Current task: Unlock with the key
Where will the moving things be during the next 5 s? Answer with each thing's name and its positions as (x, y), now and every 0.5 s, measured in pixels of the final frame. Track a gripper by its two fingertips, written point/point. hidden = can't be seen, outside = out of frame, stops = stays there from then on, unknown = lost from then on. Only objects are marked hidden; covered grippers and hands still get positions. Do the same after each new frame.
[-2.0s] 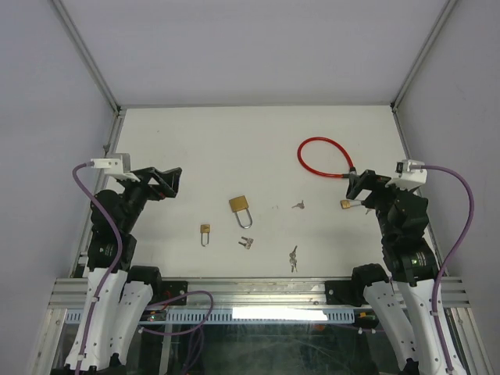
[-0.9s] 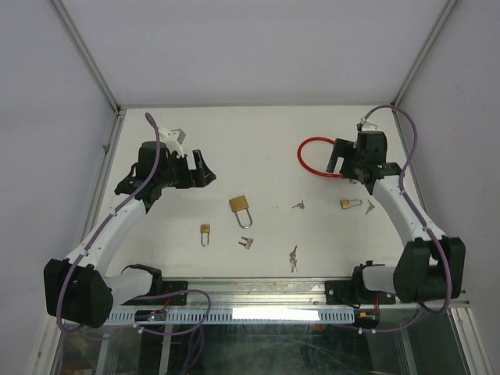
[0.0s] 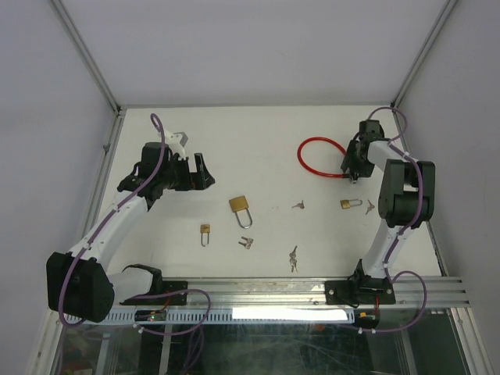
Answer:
red cable lock: (327, 159) (310, 155) (274, 151) (246, 168) stops
pair of small silver keys: (246, 242) (246, 242) (246, 242) (246, 242) (246, 242) (246, 242) (246, 242) (246, 242) (248, 241) (250, 228) (246, 224)
robot's left gripper: (190, 181)/(213, 180) (204, 181)/(223, 176) (221, 178)/(235, 170) (220, 186)/(235, 176) (214, 187)/(230, 178) (204, 197)/(222, 187) (193, 197)/(211, 185) (193, 199)/(211, 187) (198, 198)/(215, 187) (212, 202)/(227, 193) (228, 206)/(240, 199)
robot's right gripper: (346, 171)/(358, 175) (330, 171)/(333, 172) (296, 165)/(299, 167) (270, 180)/(274, 180) (263, 180)/(278, 179) (248, 203)/(265, 197) (240, 236)/(253, 225) (246, 246)/(254, 237) (251, 242)/(252, 240) (249, 226)/(249, 226) (244, 218)/(244, 218)

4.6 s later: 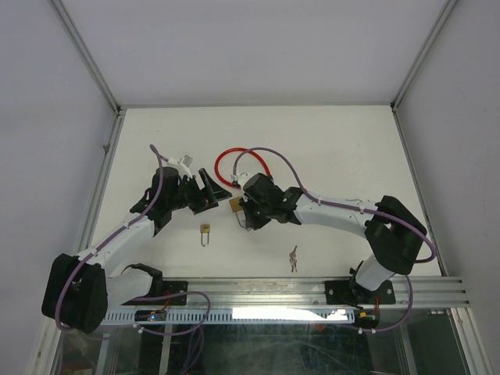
pair of small silver keys: (249, 227) (245, 223) (242, 220) (240, 215) (239, 207) (238, 185) (241, 173) (248, 177) (249, 180) stops
robot's left gripper: (217, 202)/(230, 194) (230, 208)/(240, 201) (236, 202)/(242, 199) (239, 205)/(242, 203) (239, 201)/(240, 200) (234, 177)/(234, 177) (242, 161)/(242, 161) (247, 167)/(248, 168) stops
robot's right gripper: (248, 224)/(248, 224) (243, 217)/(243, 217) (241, 217)/(241, 217) (241, 215)/(241, 215) (240, 212)/(241, 211) (245, 194)/(256, 186) (262, 180)/(271, 173) (256, 181)/(260, 171) (253, 180)/(254, 173) (250, 180)/(251, 176) (250, 179)/(250, 179)

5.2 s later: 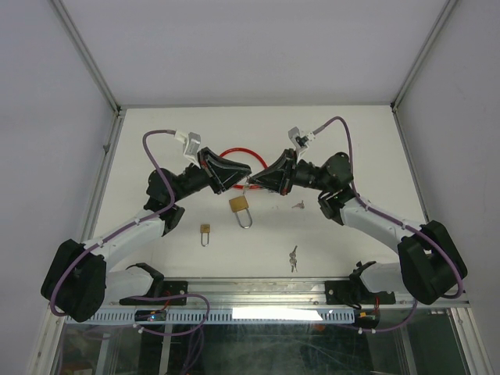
red cable lock: (244, 170) (244, 170) (244, 170) (244, 170) (244, 170) (242, 169) (240, 168) (232, 162) stops
pair of small silver keys: (247, 184) (260, 192) (268, 204) (278, 197) (284, 195) (287, 195) (285, 197) (274, 195) (263, 191) (260, 191) (259, 190)
robot's left gripper: (249, 166)/(250, 169) (234, 144)/(253, 150) (221, 150)/(246, 148) (237, 165)/(262, 163) (255, 172)/(277, 173) (258, 181)/(273, 182) (262, 180)/(267, 180) (254, 170)/(259, 169) (256, 167)/(261, 165) stops
robot's right gripper: (250, 178)/(250, 178) (264, 191)/(264, 191) (271, 202)/(271, 202) (282, 193)/(282, 193) (288, 193)/(288, 193) (289, 194)/(289, 194) (288, 195)/(288, 195) (277, 193)/(277, 193) (266, 188)/(266, 188) (262, 188)/(262, 188) (261, 187)/(261, 187)

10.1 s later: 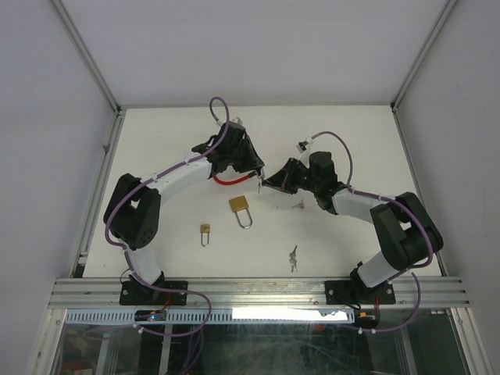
red cable lock: (236, 162) (241, 149) (246, 135) (241, 144) (251, 164) (221, 153) (190, 141) (143, 126) (167, 151) (179, 156) (185, 155)
pair of small silver keys: (260, 184) (261, 166) (270, 159) (271, 164) (276, 174) (248, 157) (219, 140) (193, 139) (217, 172) (239, 181) (247, 182)
robot's left gripper: (259, 167)/(263, 165) (260, 151)/(264, 148) (261, 139)/(263, 137) (258, 148)/(260, 146) (262, 159)/(265, 157) (248, 149)/(251, 147) (204, 124)/(209, 121) (176, 115)/(182, 112) (213, 157)/(218, 157) (241, 165)/(244, 164) (233, 167)/(256, 161)
robot's right gripper: (264, 181)/(264, 181) (265, 163)/(265, 163) (270, 152)/(270, 152) (272, 157)/(272, 157) (278, 156)/(284, 158) (266, 173)/(278, 169) (272, 177)/(286, 171) (274, 181)/(288, 176) (276, 185)/(290, 180) (278, 189)/(293, 184) (278, 197)/(293, 193)

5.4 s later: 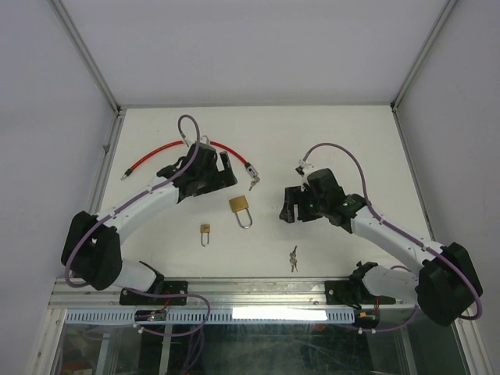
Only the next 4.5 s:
bunch of long silver keys: (293, 259) (293, 259) (293, 259) (283, 246) (277, 232) stops
large brass padlock: (241, 211) (241, 211) (241, 211) (241, 211) (241, 211) (241, 211) (241, 211) (249, 202) (253, 198) (253, 198)
robot's left gripper: (211, 188)/(236, 180) (201, 205)/(225, 196) (206, 203)/(230, 195) (210, 201)/(233, 191) (211, 201)/(233, 191) (215, 207)/(238, 197) (228, 217)/(251, 210) (253, 207)/(276, 200) (243, 186)/(268, 190) (242, 182)/(259, 199)
robot's right gripper: (280, 216)/(297, 213) (281, 243)/(299, 240) (287, 259)/(297, 257) (282, 245)/(284, 245) (271, 232)/(278, 227) (278, 238)/(289, 232) (284, 228)/(300, 223) (287, 220)/(307, 217) stops

